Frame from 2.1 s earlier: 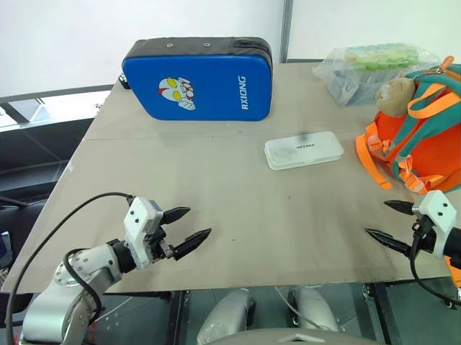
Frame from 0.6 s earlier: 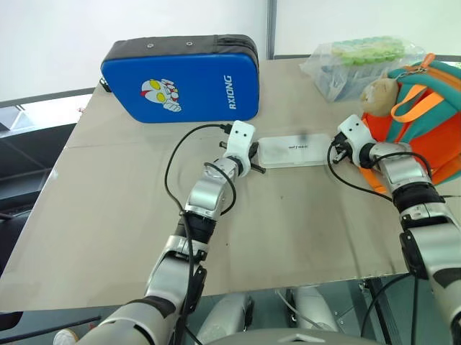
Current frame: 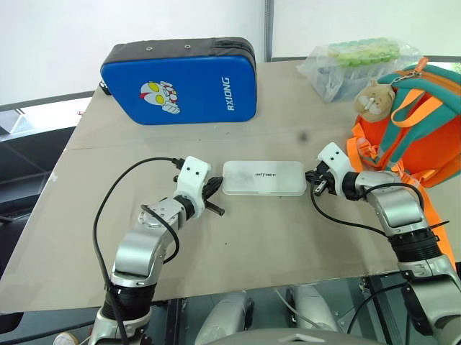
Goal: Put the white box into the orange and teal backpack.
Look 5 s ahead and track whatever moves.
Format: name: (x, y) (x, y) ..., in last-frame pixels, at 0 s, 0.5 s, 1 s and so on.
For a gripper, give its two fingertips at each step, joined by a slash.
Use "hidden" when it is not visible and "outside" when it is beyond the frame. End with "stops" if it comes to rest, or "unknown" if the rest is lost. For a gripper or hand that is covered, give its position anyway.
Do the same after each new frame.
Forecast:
white plastic box: (264, 178) (267, 184) (266, 184) (248, 188) (245, 189) (248, 182) (233, 172) (203, 144) (175, 122) (186, 134) (239, 146)
orange and teal backpack: (413, 127) (416, 129) (415, 129) (414, 128) (418, 130) (419, 129) (419, 126) (364, 120) (310, 120) (312, 142) (319, 148)
tan plush keychain: (375, 102) (380, 103) (380, 103) (378, 102) (385, 104) (388, 103) (385, 94) (328, 79) (274, 80) (274, 151) (283, 166)
left gripper: (223, 177)/(222, 180) (216, 192)/(226, 195) (211, 197)/(215, 196) (227, 194)/(232, 189) (233, 197)/(237, 193) (237, 191)/(242, 187) (225, 182)/(230, 178) (201, 153)/(204, 150) (176, 133)/(179, 131) (183, 148)/(186, 148) (246, 152)/(249, 159)
right gripper: (306, 172)/(305, 176) (308, 172)/(307, 176) (307, 169)/(305, 173) (291, 169)/(290, 174) (319, 168)/(310, 178) (397, 169)/(372, 189) (395, 122)/(389, 138) (345, 95)/(334, 106) (299, 87)/(286, 91) (307, 154)/(298, 161) (311, 163)/(302, 169)

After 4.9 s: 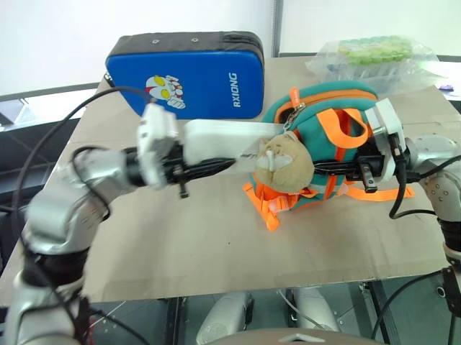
orange and teal backpack: (319, 146) (321, 155) (311, 147) (310, 146) (309, 144) (308, 144) (306, 143) (298, 137) (290, 125) (299, 112) (304, 118)
tan plush keychain: (284, 164) (279, 177) (277, 165) (292, 165) (284, 155) (282, 157) (281, 153) (255, 150) (222, 173) (224, 140) (232, 156)
left gripper: (233, 154)/(236, 160) (295, 146)/(299, 153) (230, 135)/(236, 149) (283, 162)/(290, 172) (268, 150)/(278, 163) (261, 157)/(272, 172) (273, 157)/(280, 165) (247, 157)/(252, 159) (215, 179)/(218, 181) (220, 148)/(222, 149) (219, 149)/(230, 155)
right gripper: (311, 160)/(303, 167) (310, 172)/(301, 179) (306, 158)/(298, 164) (311, 158)/(304, 163) (309, 155)/(302, 160) (308, 154)/(301, 159) (309, 153)/(302, 158) (312, 136)/(305, 141) (320, 107)/(312, 114) (332, 96)/(325, 103) (334, 111)/(324, 119)

